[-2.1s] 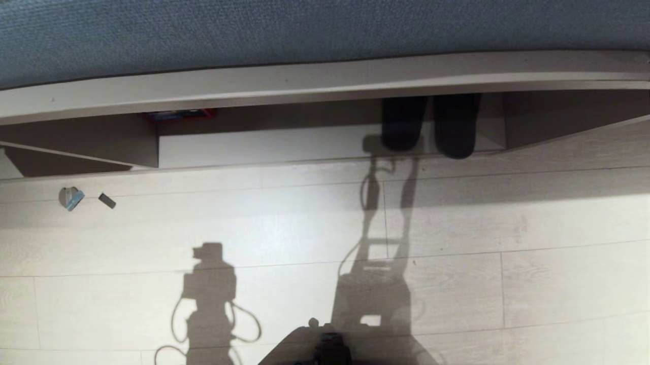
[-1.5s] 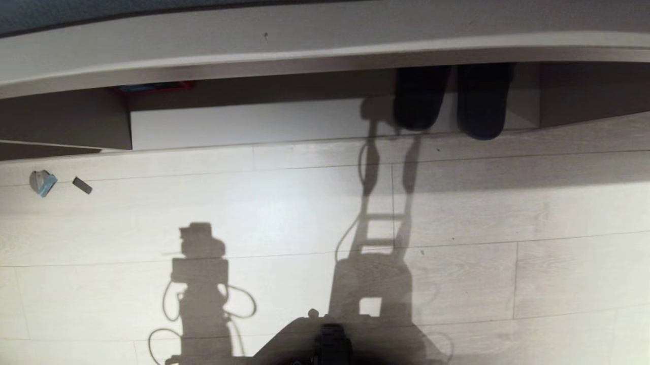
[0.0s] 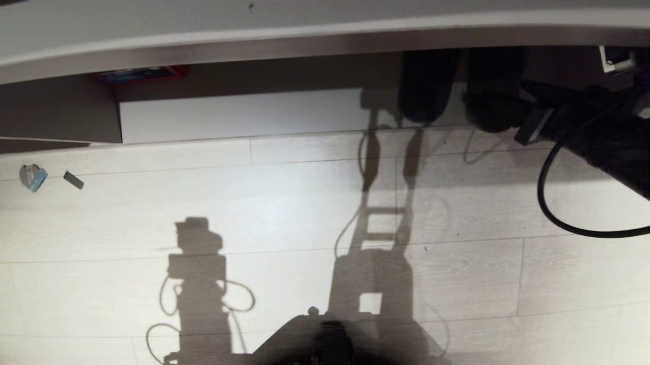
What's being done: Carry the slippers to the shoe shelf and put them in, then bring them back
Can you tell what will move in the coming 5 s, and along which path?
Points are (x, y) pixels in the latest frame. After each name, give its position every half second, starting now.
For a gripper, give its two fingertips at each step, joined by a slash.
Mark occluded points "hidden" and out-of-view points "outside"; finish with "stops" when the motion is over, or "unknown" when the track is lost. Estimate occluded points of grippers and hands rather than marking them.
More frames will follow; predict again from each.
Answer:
dark blue slipper: (431, 73) (431, 73) (431, 73) (431, 73) (431, 73) (431, 73) (433, 72) (436, 71) (436, 78) (435, 120) (517, 159)
dark blue slipper: (496, 81) (496, 81) (496, 81) (496, 81) (496, 81) (496, 81) (493, 79) (490, 76) (487, 80) (501, 113) (594, 149)
robot's right gripper: (488, 91)/(525, 82) (469, 100)/(521, 89) (466, 82)/(530, 71) (459, 84)/(524, 76) (459, 65)/(524, 60) (447, 48)/(511, 43) (450, 36)/(492, 35) (466, 33)/(468, 33) (470, 33)/(472, 33) (464, 94)/(466, 94) (526, 147)/(527, 147)

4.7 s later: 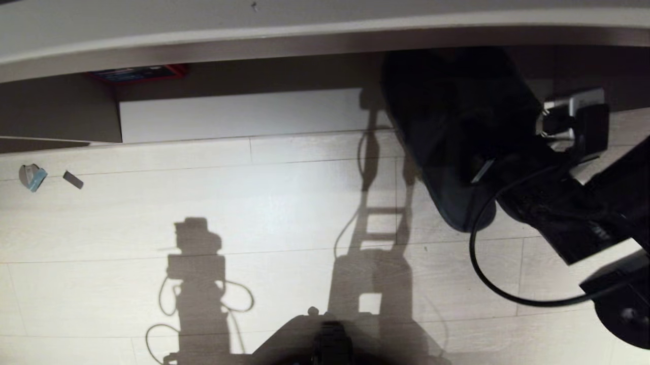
dark blue slipper: (437, 137) (558, 170) hidden (618, 361) (599, 348) (591, 343) stops
dark blue slipper: (510, 127) (637, 160) hidden (644, 307) (641, 319) (640, 324) stops
robot's right gripper: (471, 117)/(473, 116) (589, 147)/(591, 147) outside outside outside stops

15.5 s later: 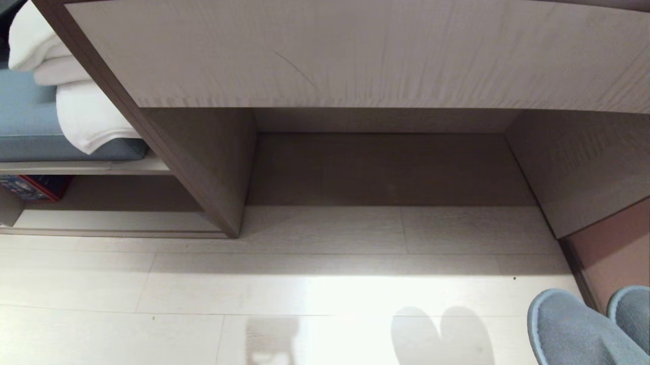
dark blue slipper: (591, 343) (591, 343) (591, 343) (591, 343) (591, 343) (591, 343) (591, 343) (591, 343) (605, 339) (597, 264) (532, 162)
dark blue slipper: (640, 324) (640, 324) (640, 324) (640, 324) (640, 324) (640, 324) (640, 324) (640, 324) (643, 304) (640, 234) (586, 149)
robot's right gripper: outside outside outside outside outside outside outside outside outside (646, 254)/(648, 253) (543, 118)/(545, 118)

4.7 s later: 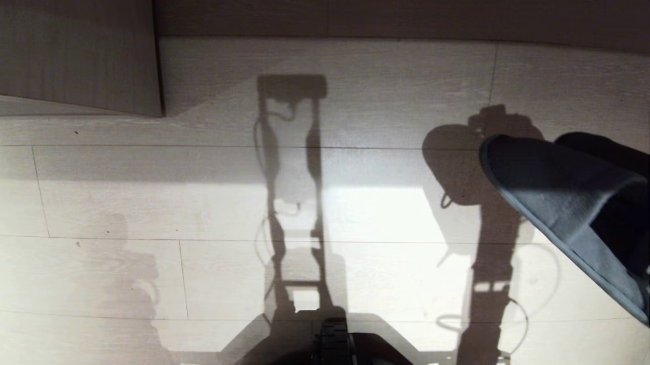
dark blue slipper: (589, 223) (503, 132) (493, 142) (477, 151) (475, 151) (475, 151) (475, 151) (475, 151) (475, 151) (474, 152) (456, 168)
dark blue slipper: (638, 201) (561, 124) (546, 141) (530, 155) (531, 155) (531, 155) (531, 155) (531, 155) (531, 155) (530, 156) (505, 171)
robot's right gripper: (601, 197)/(603, 196) (528, 108)/(530, 108) (527, 128)/(529, 128) (507, 154)/(515, 153) (488, 163)/(524, 159) (504, 182)/(557, 173) (571, 200)/(623, 191) outside outside outside outside

